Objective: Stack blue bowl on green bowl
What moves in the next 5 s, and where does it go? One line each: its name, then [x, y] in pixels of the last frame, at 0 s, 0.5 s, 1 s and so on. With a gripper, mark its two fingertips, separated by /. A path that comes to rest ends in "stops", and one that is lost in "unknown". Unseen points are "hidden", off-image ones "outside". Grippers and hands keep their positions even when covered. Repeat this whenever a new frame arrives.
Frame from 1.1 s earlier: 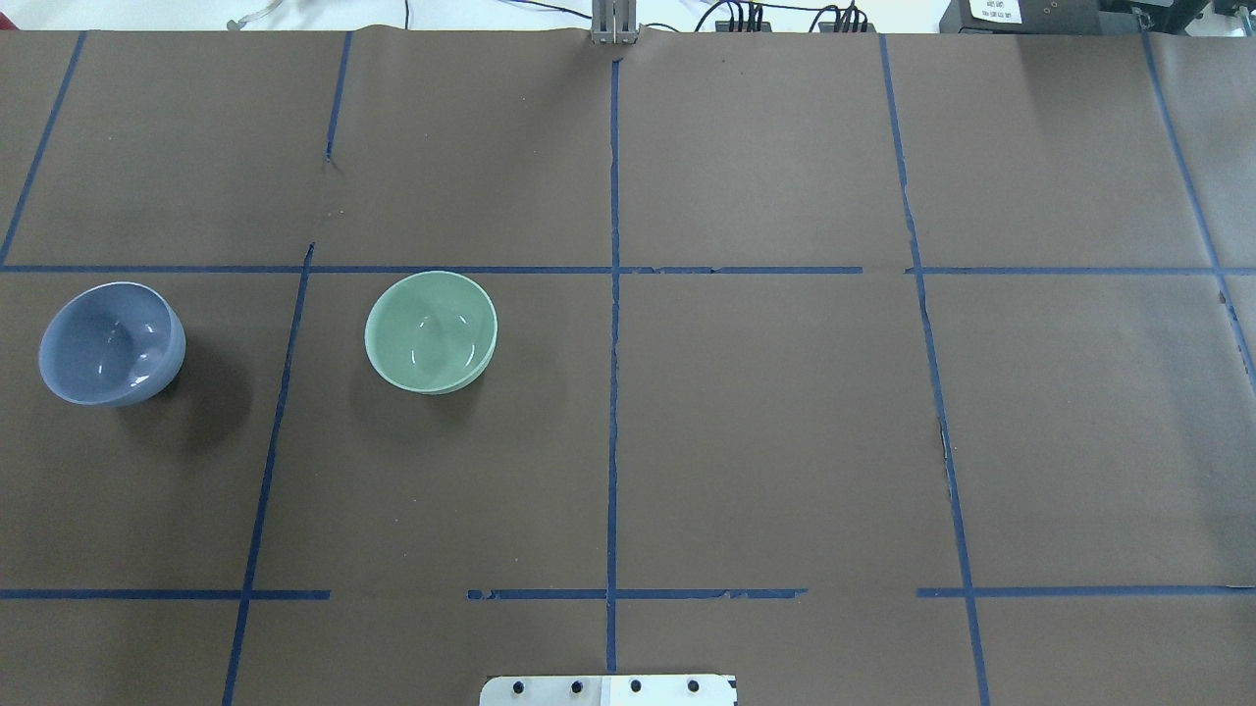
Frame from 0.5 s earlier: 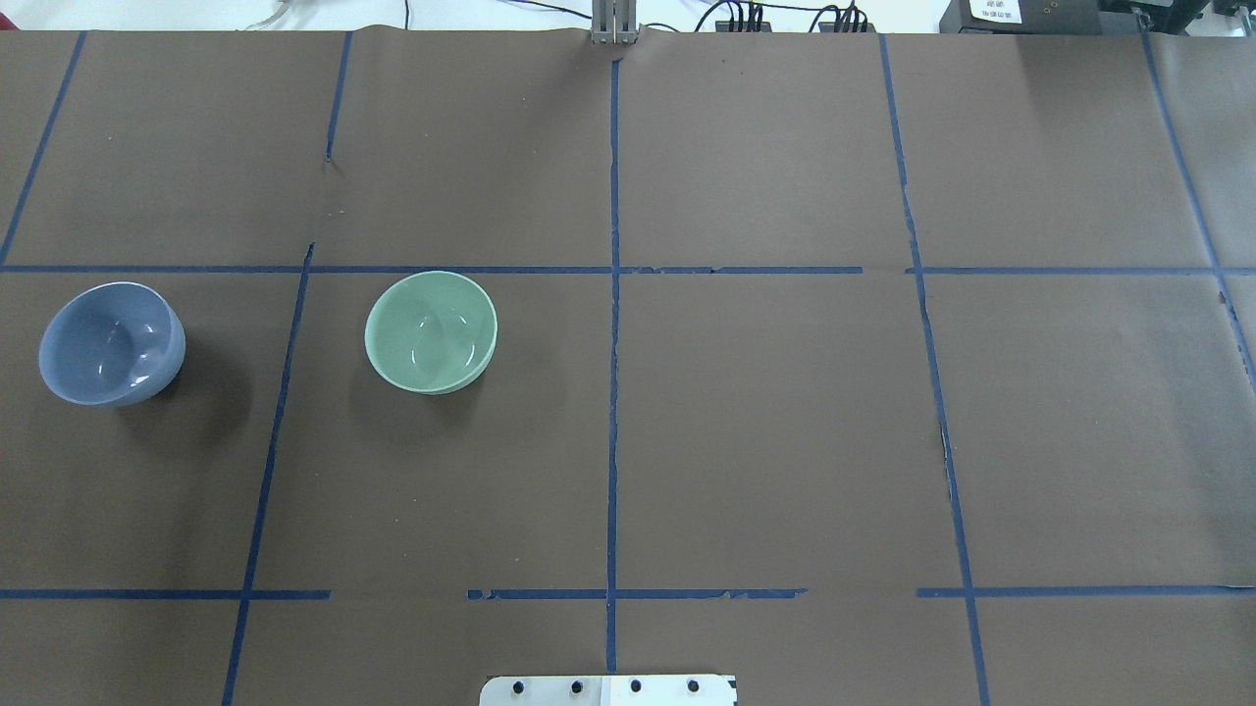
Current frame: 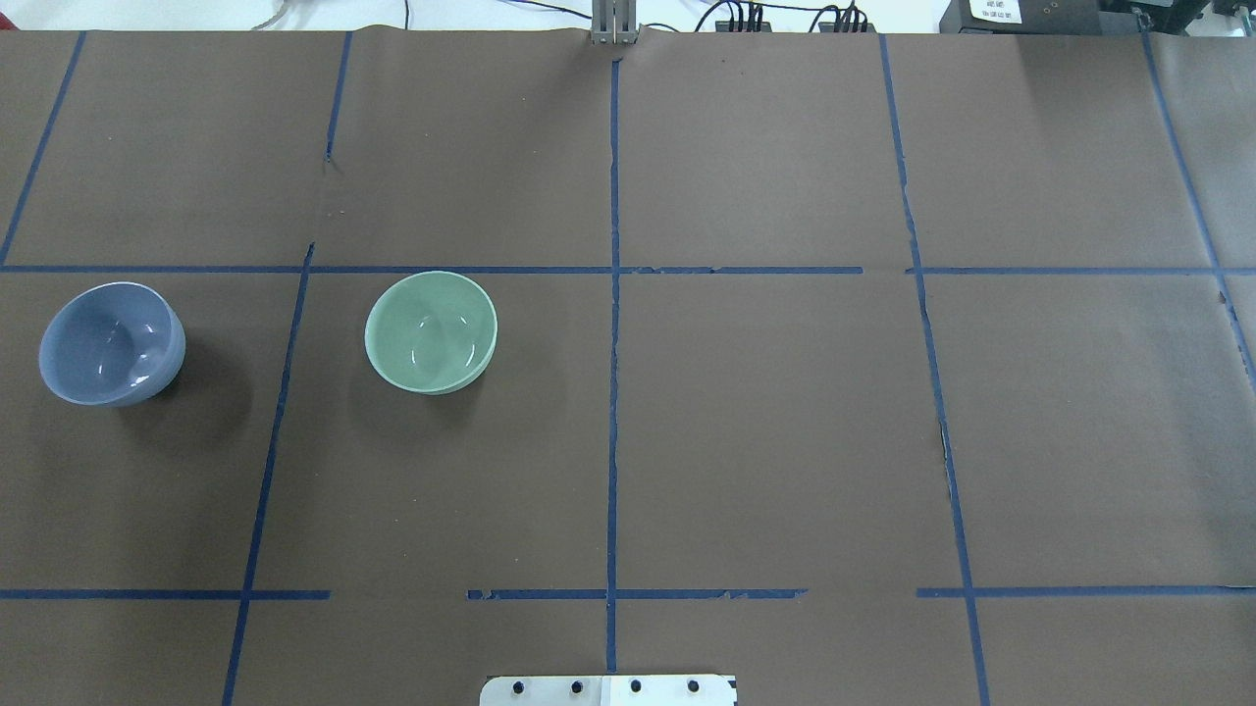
blue bowl: [112, 345] [112, 345] [112, 345] [112, 345] [122, 346] [101, 356] [68, 296] [143, 250] [258, 256] [371, 288] [411, 305]
black gripper: outside outside outside [100, 357]/[39, 363] [83, 364]/[66, 367] [62, 360]/[46, 364] [14, 303]/[9, 308] [84, 264]/[72, 269] [202, 275]/[186, 279] [319, 307]/[306, 311] [359, 309]/[334, 314]

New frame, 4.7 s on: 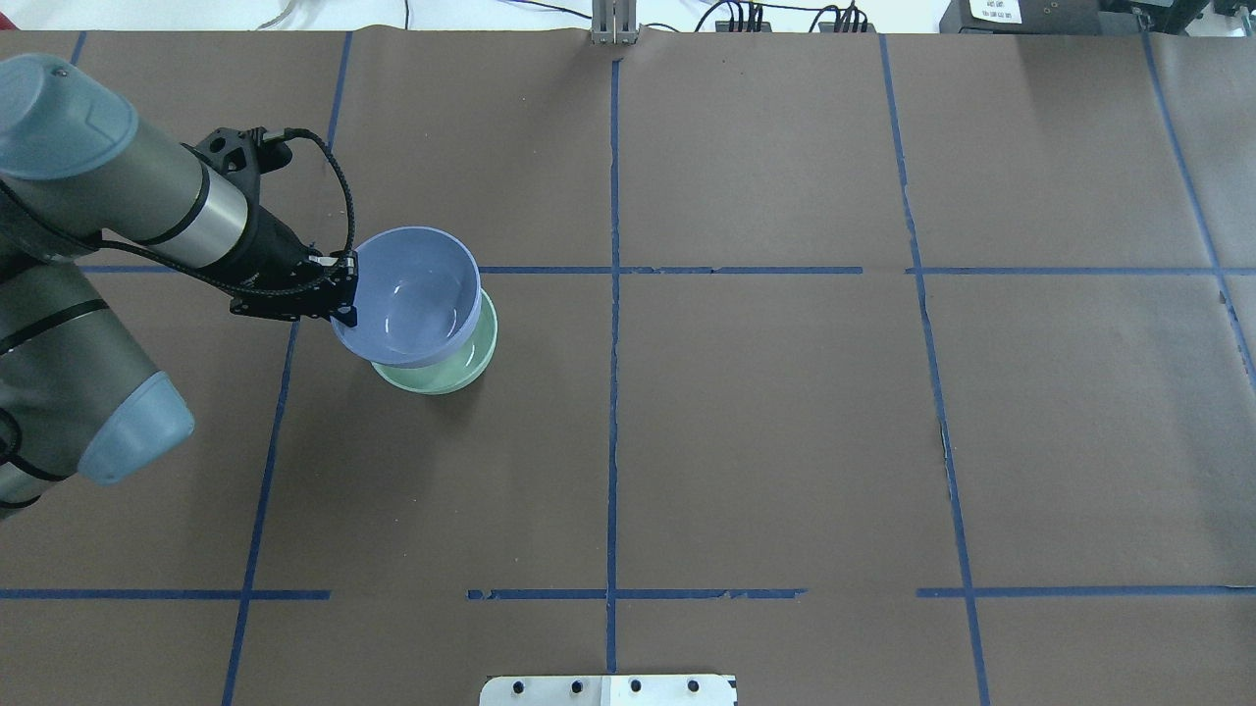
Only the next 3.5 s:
blue bowl: [406, 298] [413, 309] [421, 320] stops
black gripper: [355, 318]/[343, 322] [360, 305]/[330, 310] [365, 292]/[316, 299] [331, 256]/[266, 262] [208, 171]/[137, 173] outside outside outside

